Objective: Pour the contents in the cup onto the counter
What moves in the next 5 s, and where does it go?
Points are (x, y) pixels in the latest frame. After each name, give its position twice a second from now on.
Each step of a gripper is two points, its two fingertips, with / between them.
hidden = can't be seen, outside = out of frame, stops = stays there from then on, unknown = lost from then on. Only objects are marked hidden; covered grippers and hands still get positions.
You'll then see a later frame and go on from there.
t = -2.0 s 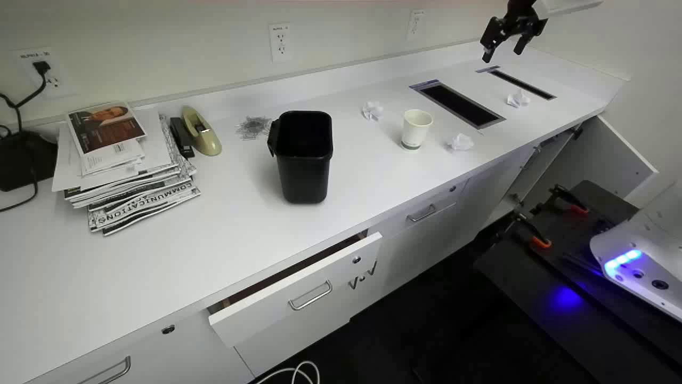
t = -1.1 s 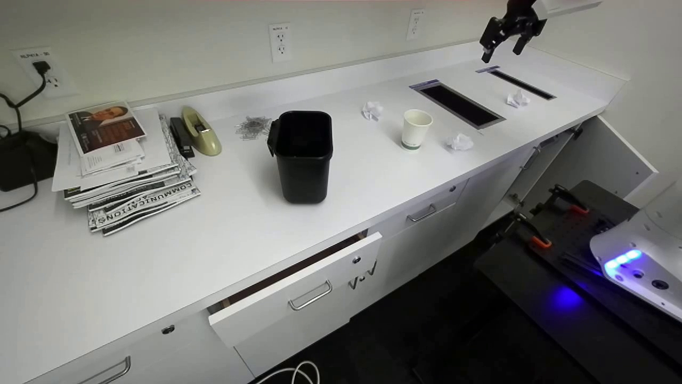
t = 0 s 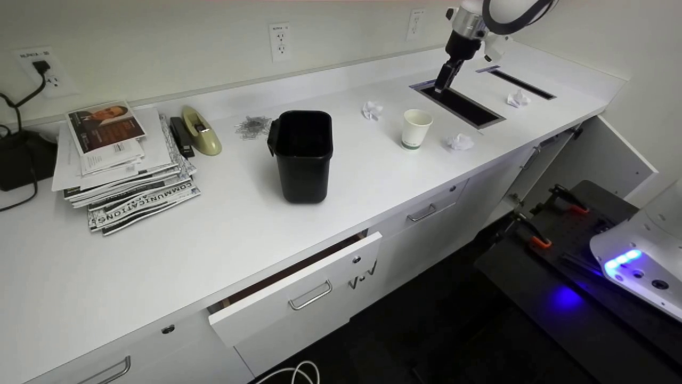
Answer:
white paper cup: (416, 128) (416, 128) (416, 128) (415, 128) (414, 127) (413, 124) (411, 108) (411, 101) (413, 101) (415, 103) (405, 109)
gripper: (444, 87)/(435, 99) (432, 96)/(424, 108) (423, 103)/(416, 116) (421, 111)/(414, 123) (417, 120)/(415, 124) (413, 121)/(413, 121) (410, 103)/(410, 104) (417, 86)/(417, 87) (418, 93)/(417, 94) (418, 96)/(418, 97) (406, 99)/(406, 100)

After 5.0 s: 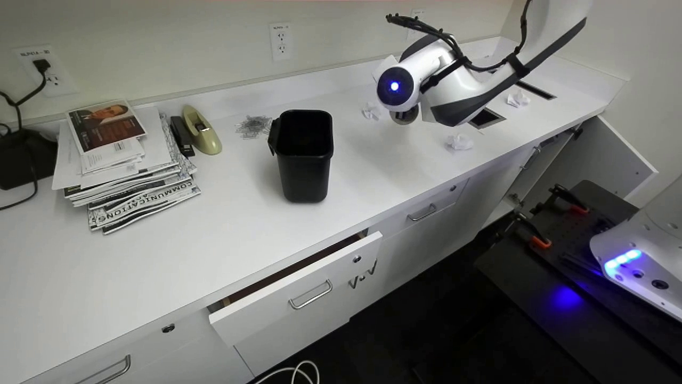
white paper cup: (405, 109) (402, 106) (401, 102) (398, 101) (394, 102) (393, 97) (391, 92) (389, 89) (382, 94) (377, 99) (371, 109)
gripper: (406, 99)/(406, 100) (401, 92)/(401, 93) (398, 92)/(398, 93) (395, 94)/(395, 95) (392, 93)/(392, 94) (389, 91)/(389, 92) (386, 90)/(386, 90) (390, 78)/(390, 79) (386, 81)/(385, 82) (379, 89)/(378, 90) (375, 102)/(374, 102)

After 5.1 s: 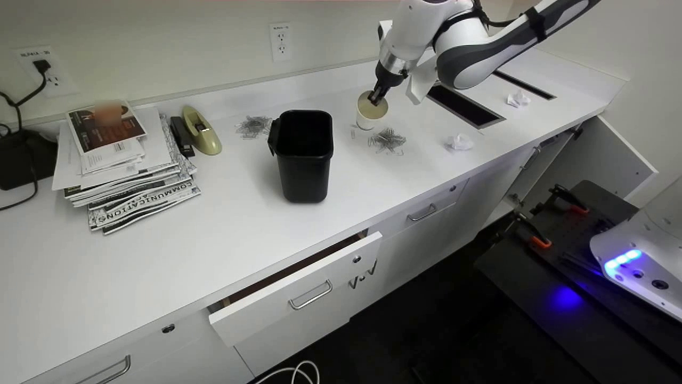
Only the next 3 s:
white paper cup: (371, 110) (372, 126) (372, 138) (373, 145) stops
gripper: (374, 103)/(374, 104) (375, 118)/(375, 118) (375, 130)/(375, 130) (377, 136)/(376, 138) (379, 126)/(372, 138) (390, 98)/(381, 117) (404, 81)/(395, 102)

